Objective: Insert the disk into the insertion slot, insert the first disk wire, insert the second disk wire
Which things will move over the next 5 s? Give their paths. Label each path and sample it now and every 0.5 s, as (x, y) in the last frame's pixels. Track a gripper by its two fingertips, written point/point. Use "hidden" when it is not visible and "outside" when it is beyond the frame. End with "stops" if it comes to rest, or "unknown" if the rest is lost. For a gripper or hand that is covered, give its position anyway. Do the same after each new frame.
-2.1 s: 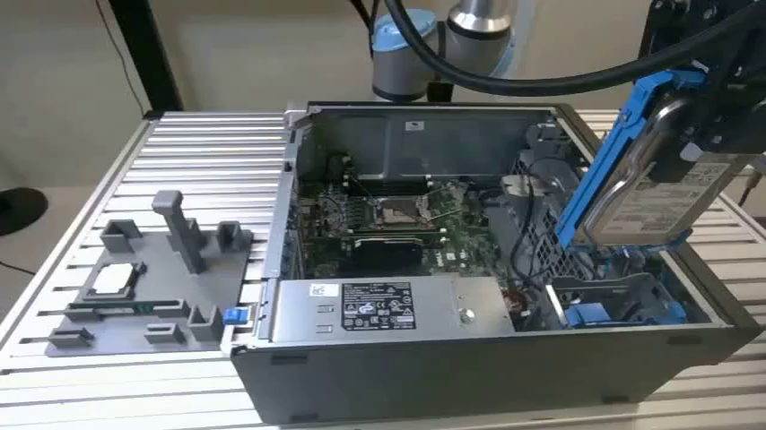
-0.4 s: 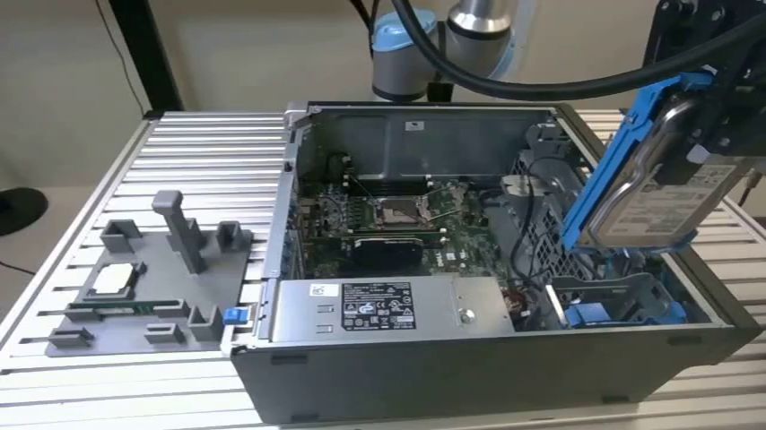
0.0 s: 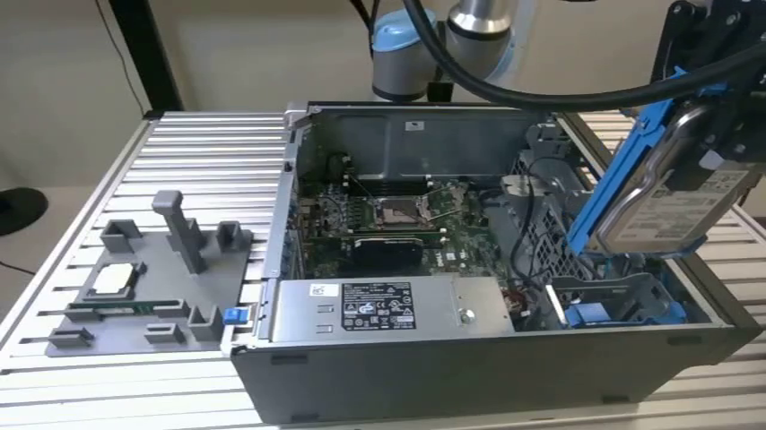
hard disk in blue caddy: (677, 179) (680, 188) (678, 198) (676, 202) (675, 204) (675, 204) (675, 204) (673, 207) (669, 213) (664, 219) (660, 225)
gripper: (666, 174)/(666, 174) (668, 185)/(668, 185) (665, 194)/(665, 194) (663, 199)/(663, 199) (663, 199)/(663, 199) (663, 199)/(663, 199) (663, 199)/(663, 199) (663, 200)/(663, 200) (662, 207)/(662, 207) (656, 214)/(656, 214) (649, 221)/(649, 221)

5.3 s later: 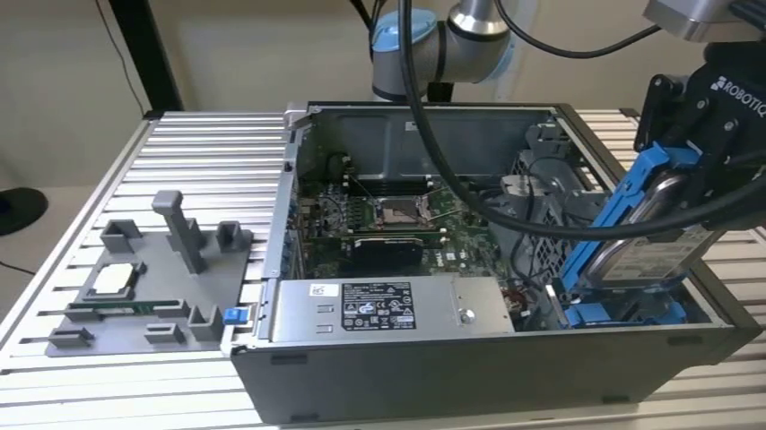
hard disk in blue caddy: (657, 228) (654, 231) (652, 235) (649, 237) (648, 238) (647, 239) (646, 240) (644, 244) (642, 247) (639, 251) (633, 258)
gripper: (646, 225)/(646, 225) (642, 228)/(642, 228) (642, 229)/(642, 229) (640, 231)/(640, 231) (639, 232)/(639, 232) (639, 233)/(639, 233) (638, 234)/(638, 234) (636, 237)/(636, 237) (636, 239)/(636, 239) (632, 243)/(632, 243) (627, 249)/(627, 249)

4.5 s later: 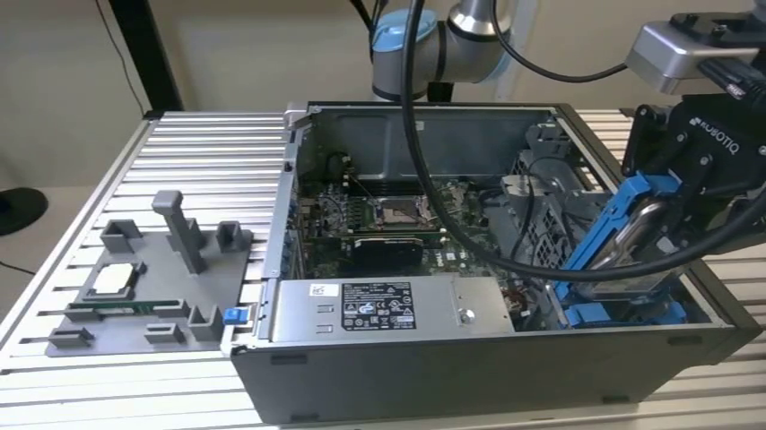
hard disk in blue caddy: (639, 251) (633, 258) (629, 263) (627, 264) (589, 319) stops
gripper: (632, 243)/(632, 243) (627, 249)/(627, 249) (623, 255)/(623, 255) (623, 255)/(623, 255) (607, 212)/(659, 287) (609, 209)/(662, 285) (617, 196)/(673, 272) (614, 187)/(669, 260) (614, 184)/(670, 253) (616, 191)/(678, 257) (610, 188)/(670, 249)

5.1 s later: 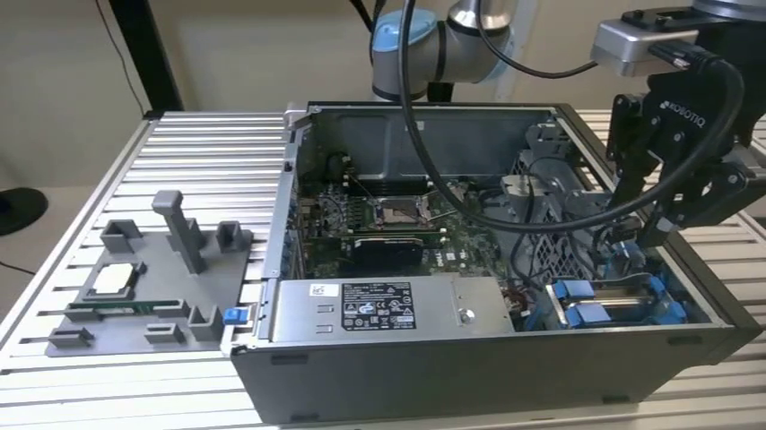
gripper: (609, 189)/(669, 249) (607, 191)/(669, 250) (605, 191)/(667, 250) (604, 192)/(665, 251) (603, 192)/(664, 250) (602, 192)/(663, 250) (602, 192)/(663, 250) (624, 229)/(624, 229) (624, 229)/(624, 229) (626, 229)/(626, 229) (635, 229)/(635, 229)

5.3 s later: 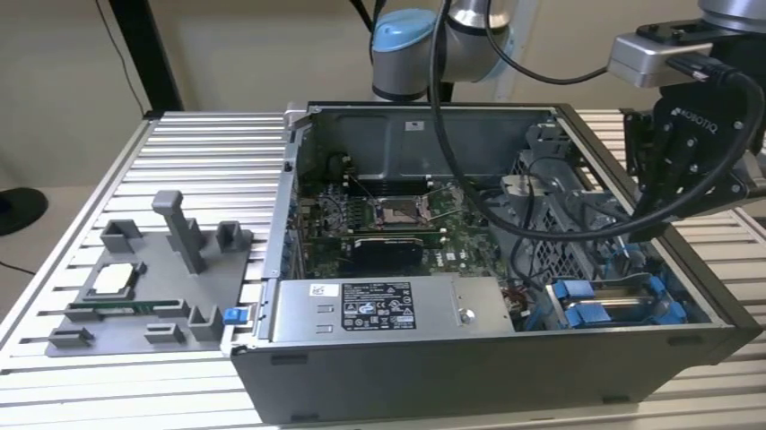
gripper: (642, 229)/(642, 229) (647, 229)/(647, 229) (648, 229)/(648, 229) (650, 229)/(650, 229) (652, 229)/(652, 229) (654, 229)/(654, 229) (654, 229)/(654, 229) (655, 231)/(655, 231) (659, 240)/(659, 240) stops

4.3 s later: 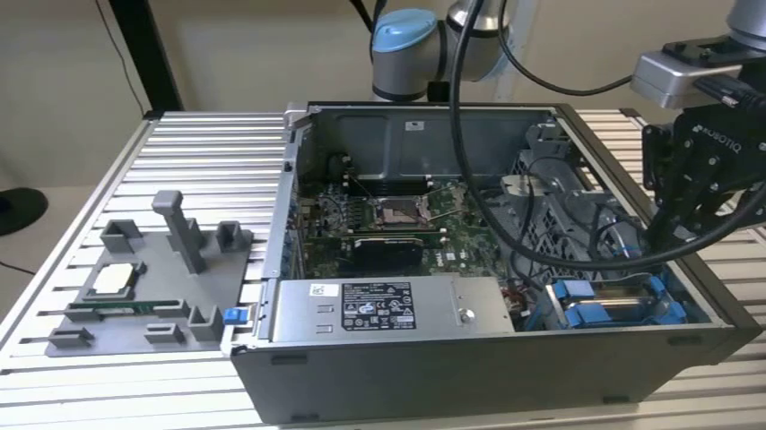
gripper: (659, 243)/(659, 243) (655, 241)/(655, 241) (653, 240)/(653, 240) (652, 239)/(652, 239) (649, 236)/(649, 236) (647, 238)/(647, 238) (646, 242)/(646, 242) (643, 247)/(643, 247) (641, 253)/(641, 253) (639, 256)/(639, 256) (638, 259)/(638, 259)

